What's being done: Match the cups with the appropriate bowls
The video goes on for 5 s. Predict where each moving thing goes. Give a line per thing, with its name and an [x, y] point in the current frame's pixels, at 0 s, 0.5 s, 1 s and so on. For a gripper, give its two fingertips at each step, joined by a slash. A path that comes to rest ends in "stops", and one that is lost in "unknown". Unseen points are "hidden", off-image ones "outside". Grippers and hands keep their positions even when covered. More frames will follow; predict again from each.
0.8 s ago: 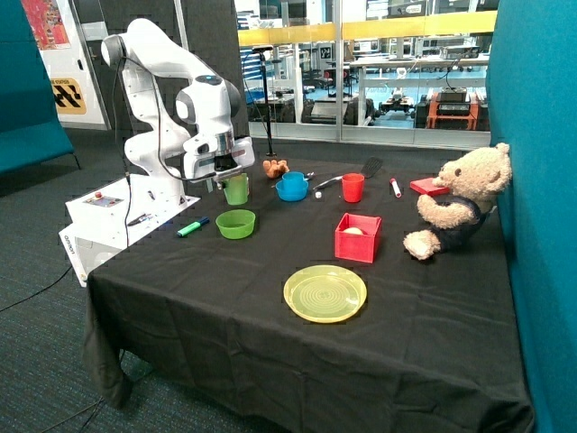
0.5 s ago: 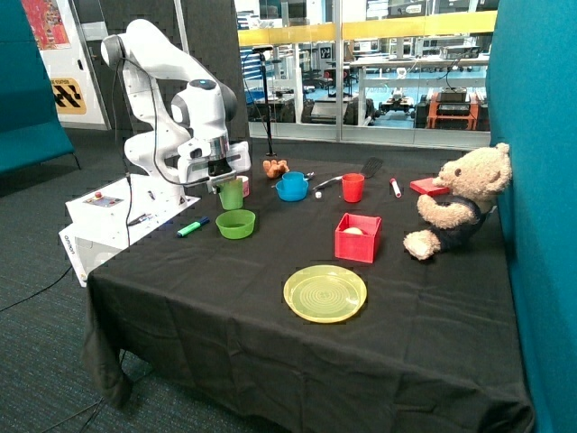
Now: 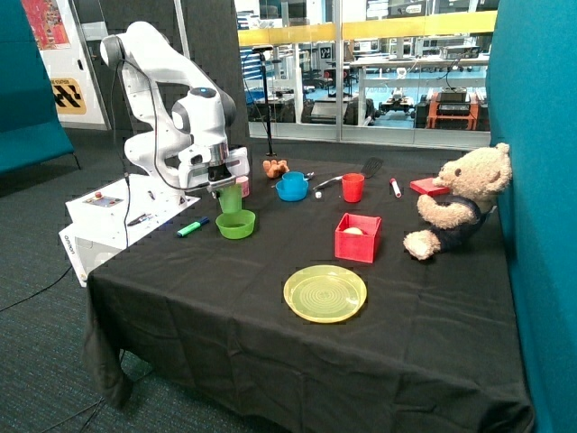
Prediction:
green cup: [230, 199] [233, 203] [236, 207] [239, 210] stops
gripper: [219, 197]/[219, 196] [221, 200]/[222, 200] [225, 205]/[226, 205] [229, 209]/[230, 208] [229, 212]/[230, 212] [228, 216]/[229, 216] [227, 217]/[228, 216] [229, 215]/[230, 214] [229, 215]/[233, 214] [224, 217]/[239, 211] [219, 213]/[239, 204]

